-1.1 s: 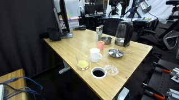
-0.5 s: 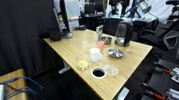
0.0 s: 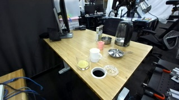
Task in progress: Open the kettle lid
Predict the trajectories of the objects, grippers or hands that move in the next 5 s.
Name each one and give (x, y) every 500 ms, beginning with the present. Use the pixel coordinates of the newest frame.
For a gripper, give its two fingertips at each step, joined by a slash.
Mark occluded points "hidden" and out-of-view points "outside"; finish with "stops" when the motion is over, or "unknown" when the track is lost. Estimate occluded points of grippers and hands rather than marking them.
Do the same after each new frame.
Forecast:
gripper: (127, 16)/(116, 17) (135, 15)/(122, 15) (133, 16)/(120, 17) (135, 17)/(122, 18) (139, 19)/(127, 20) (136, 21)/(129, 21) (133, 23)/(133, 23) (133, 24)/(133, 24) (133, 25)/(133, 25) (132, 25)/(132, 25) (132, 25)/(132, 25)

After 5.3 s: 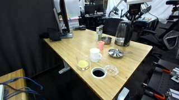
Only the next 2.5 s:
round kettle lid: (126, 22) (127, 19) (128, 17) (129, 15) stops
gripper: (132, 25)/(132, 25) (132, 26)/(132, 26) (132, 30)/(132, 30) (133, 34)/(133, 34) (136, 29)/(136, 29) (145, 25)/(145, 25)

